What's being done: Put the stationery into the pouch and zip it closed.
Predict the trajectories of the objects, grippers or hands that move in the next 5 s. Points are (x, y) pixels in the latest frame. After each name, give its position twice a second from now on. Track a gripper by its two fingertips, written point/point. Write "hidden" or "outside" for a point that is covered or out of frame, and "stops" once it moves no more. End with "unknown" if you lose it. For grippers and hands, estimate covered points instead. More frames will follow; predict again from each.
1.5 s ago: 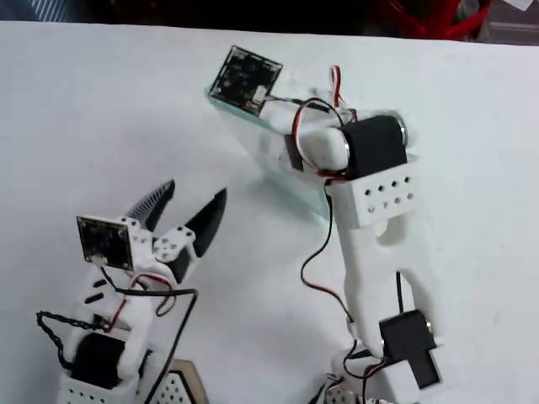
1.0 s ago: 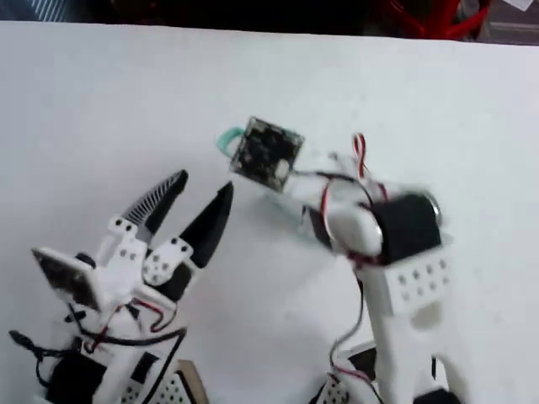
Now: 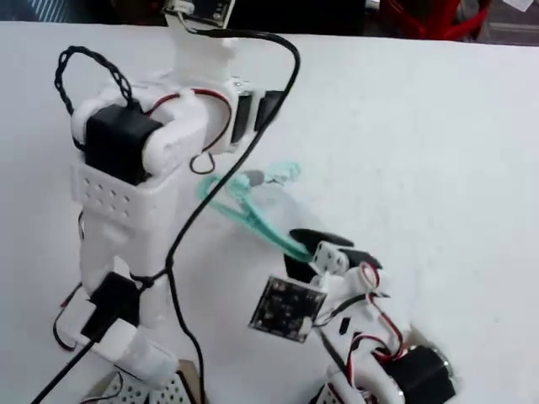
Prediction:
clear pouch with mint trim: (268, 223) (271, 216) (275, 209) (276, 207) (277, 207) (284, 196) (296, 176) (307, 157) (306, 154) (299, 148) (270, 133)
left gripper: (251, 91)/(285, 93) (244, 151)/(275, 141) (238, 212)/(265, 189) (232, 236)/(250, 226) (233, 242)/(247, 241) (244, 206)/(255, 209) (260, 142)/(270, 145) (276, 77)/(286, 82) (253, 62)/(262, 64) (225, 46)/(233, 48) (179, 34)/(187, 36)
right gripper: (285, 246)/(290, 232) (285, 251)/(290, 239) (286, 256)/(290, 246) (286, 256)/(289, 247) (286, 258)/(289, 248) (295, 240)/(300, 233) (310, 210)/(318, 205) (326, 180)/(337, 178) (327, 179)/(338, 177) (332, 180)/(342, 178) (350, 190)/(359, 190)

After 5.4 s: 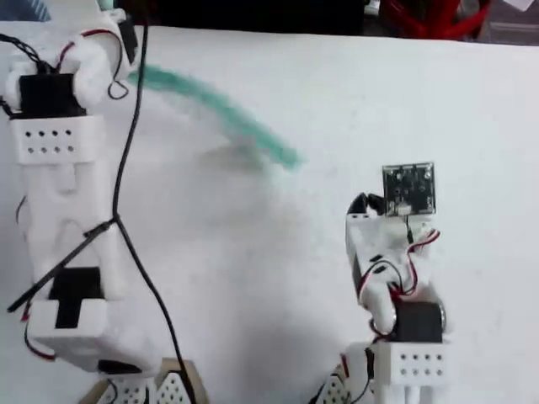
clear pouch with mint trim: (211, 120) (205, 136) (194, 164) (188, 178) (188, 178) (236, 187) (278, 194) (285, 196) stops
brown marker: hidden (215, 151) (207, 168) (202, 178) (202, 178) (251, 189) (293, 198) (300, 199) stops
orange pen: hidden (226, 158) (222, 169) (220, 176) (220, 176) (270, 188) (312, 199) (318, 200) stops
pale lavender pen: hidden (198, 139) (188, 157) (181, 168) (181, 168) (231, 172) (273, 178) (279, 180) stops
green and white glue stick: hidden (226, 135) (220, 146) (216, 154) (216, 154) (268, 165) (312, 175) (319, 177) stops
small white pencil lead case: hidden (252, 166) (252, 168) (252, 169) (252, 169) (301, 186) (343, 201) (349, 203) stops
left gripper: (123, 19)/(131, 20) (157, 37)/(165, 39) (154, 92)/(166, 92) (103, 140)/(115, 142) (80, 157)/(89, 158) (146, 158)/(155, 158) (176, 140)/(184, 140) (109, 116)/(119, 116) (39, 122)/(47, 122) (7, 165)/(8, 168) outside
right gripper: (362, 193)/(369, 194) (365, 195)/(371, 195) (366, 195)/(372, 196) (365, 196)/(371, 197) (365, 197)/(371, 198) (365, 195)/(371, 196) (366, 193)/(372, 194) (351, 195)/(357, 195) (355, 188)/(361, 187) (401, 165)/(410, 163) outside

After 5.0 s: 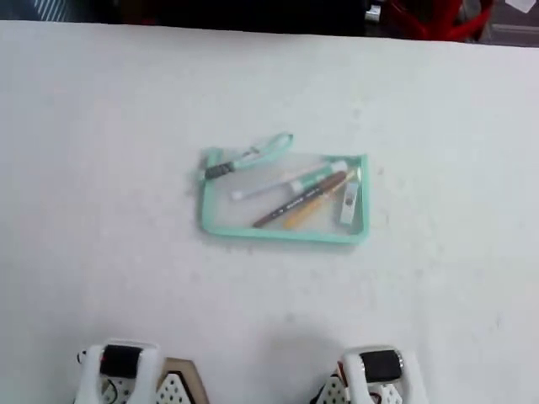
left gripper: outside outside outside (95, 231)/(101, 231) (123, 223)/(129, 223) (151, 215)/(157, 215) (140, 236)/(147, 236) (132, 259)/(139, 259) (131, 268)/(138, 268) stops
right gripper: outside outside outside (416, 323)/(424, 320) (394, 268)/(402, 267) (372, 214)/(379, 214) (367, 248)/(374, 248) (358, 272)/(365, 271) (351, 278)/(358, 277) stops

